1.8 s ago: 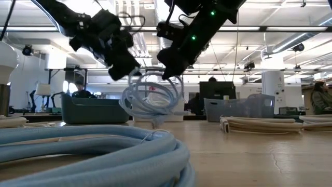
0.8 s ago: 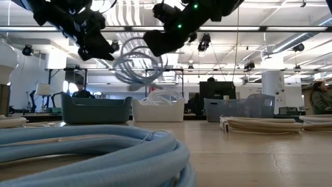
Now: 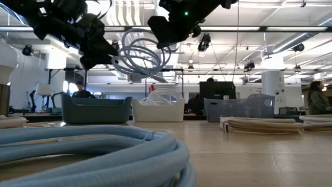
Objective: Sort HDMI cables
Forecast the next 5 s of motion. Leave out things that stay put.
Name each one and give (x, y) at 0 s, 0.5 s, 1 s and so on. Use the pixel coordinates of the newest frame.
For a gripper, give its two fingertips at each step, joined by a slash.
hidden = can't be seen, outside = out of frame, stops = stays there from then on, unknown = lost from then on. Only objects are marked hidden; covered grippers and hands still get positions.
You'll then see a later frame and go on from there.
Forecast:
loosely coiled light blue HDMI cable: (142, 56) (135, 57) (131, 59) (116, 58) (114, 76) (105, 87) (102, 99) stops
robot's left gripper: (116, 62)/(117, 55) (118, 57)/(118, 56) (113, 58)/(113, 58) (101, 48)/(101, 48) (99, 71)/(99, 70) (89, 88)/(90, 87) (75, 85)/(79, 86) (98, 64)/(100, 60) (110, 62)/(110, 56) (116, 46)/(113, 38) (103, 9)/outside
robot's right gripper: (159, 47)/(159, 47) (150, 50)/(152, 50) (147, 51)/(153, 50) (156, 49)/(162, 46) (158, 50)/(163, 47) (158, 50)/(164, 48) (161, 54)/(167, 52) (149, 57)/(154, 59) (140, 69)/(145, 77) (119, 34)/(126, 50) (95, 97)/(108, 108)

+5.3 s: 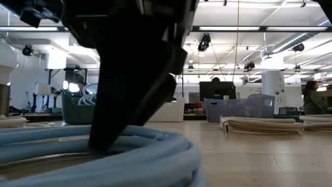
tightly coiled light blue HDMI cable: (90, 162) (80, 160) (143, 98) (161, 71) (178, 44) (157, 49) (140, 55) (146, 65) (147, 71) (143, 71) (127, 65)
robot's left gripper: (100, 6)/outside (96, 16)/(84, 4) (90, 35)/(79, 23) (91, 45)/(81, 33) (101, 55)/(92, 44) (114, 50)/(110, 40) (118, 58)/(116, 48) (121, 61)/(122, 51) (127, 67)/(128, 60) (128, 64)/(128, 64) (118, 56)/(118, 55)
robot's right gripper: (99, 148)/(114, 148) (111, 149)/(114, 149) (159, 73)/(160, 72) (178, 57)/(178, 56) (185, 36)/(185, 36) (156, 49)/(157, 49) (153, 51)/(154, 51) (154, 54)/(155, 53) (153, 56)/(154, 55) (151, 56)/(153, 54) (148, 51)/(152, 48)

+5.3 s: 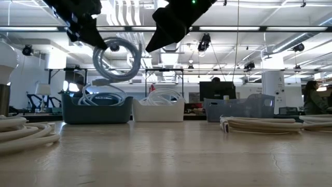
tightly coiled light blue HDMI cable: (117, 61) (106, 88) (103, 93) (99, 99) (97, 102) stops
coiled beige HDMI cable: (261, 125) (261, 125) (261, 125) (261, 125) (261, 125) (261, 125) (255, 124) (239, 123) (198, 77) (235, 79) (243, 93)
robot's left gripper: (104, 49)/(104, 49) (95, 75)/(96, 75) (90, 84)/(91, 84) (82, 83)/(85, 85) (98, 63)/(100, 62) (113, 55)/(112, 50) (110, 64)/(109, 59) (110, 64)/(109, 59) (110, 64)/(109, 59) (108, 68)/(107, 63) (108, 67)/(108, 62)
robot's right gripper: (148, 51)/(153, 47) (148, 51)/(153, 48) (148, 51)/(153, 48) (148, 51)/(153, 49) (162, 64)/(170, 65) (210, 90)/(222, 93) (211, 121)/(226, 123) (207, 123)/(213, 124) (186, 77)/(187, 77) (225, 83)/(226, 82) (230, 100)/(231, 99)

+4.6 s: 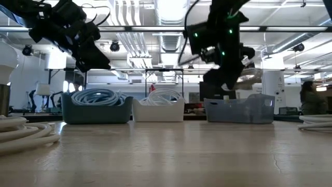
coiled beige HDMI cable: (242, 79) (244, 97) (242, 107) (242, 109) stops
coiled beige HDMI cable: (324, 123) (324, 123) (324, 123) (324, 123) (324, 123) (324, 124) (305, 115) (259, 93) (254, 96) (249, 98) (246, 101)
robot's right gripper: (230, 87)/(231, 86) (231, 102)/(233, 100) (222, 101)/(228, 96) (207, 84)/(214, 82) (288, 91)/(297, 85) (321, 123)/outside (316, 135)/(324, 132) (241, 86)/(242, 87) (202, 51)/(203, 51) (223, 86)/(225, 86) (228, 94)/(234, 93)

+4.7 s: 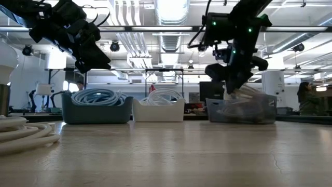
coiled beige HDMI cable: (16, 135) (16, 135) (16, 135) (16, 135) (16, 135) (16, 135) (20, 135) (53, 127) (124, 109) (133, 99) (131, 88)
robot's left gripper: (108, 67)/(108, 62) (108, 67)/(108, 62) (107, 60)/(104, 53) (90, 32)/(77, 21) (73, 31)/(52, 18) (54, 91)/(29, 83) (37, 128)/(9, 125) (76, 124)/(75, 124) (133, 78)/(133, 79) (135, 68)/(135, 69) (130, 57)/(130, 58)
robot's right gripper: (229, 93)/(232, 92) (221, 89)/(227, 87) (177, 63)/(184, 66) (174, 62)/(181, 65) (174, 62)/(181, 65) (178, 67)/(185, 68) (178, 67)/(184, 68) (175, 64)/(181, 65) (173, 61)/(179, 63) (155, 62)/(160, 66) (153, 61)/(156, 66)

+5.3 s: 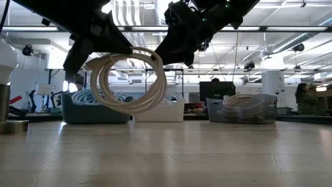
coiled beige HDMI cable: (128, 81) (130, 75) (133, 70) (146, 73) (161, 77) (182, 82) (212, 86) (237, 90) (240, 95) (241, 101) (241, 101)
robot's left gripper: (130, 47)/(130, 47) (128, 44)/(128, 45) (133, 37)/(133, 38) (134, 37)/(134, 38) (135, 36)/(136, 42) (132, 24)/(137, 30) (116, 26)/(119, 31) (103, 29)/(106, 33) (103, 29)/(105, 33) (93, 27)/(96, 31) (74, 32)/(77, 33)
robot's right gripper: (152, 59)/(155, 65) (148, 46)/(149, 56) (148, 46)/(148, 53) (147, 50)/(147, 51) (151, 57)/(151, 58) (190, 62)/(191, 62) (222, 53)/(223, 53) (239, 78)/(240, 78) (250, 78)/(253, 78) (240, 58)/(246, 58) (225, 27)/(224, 31)

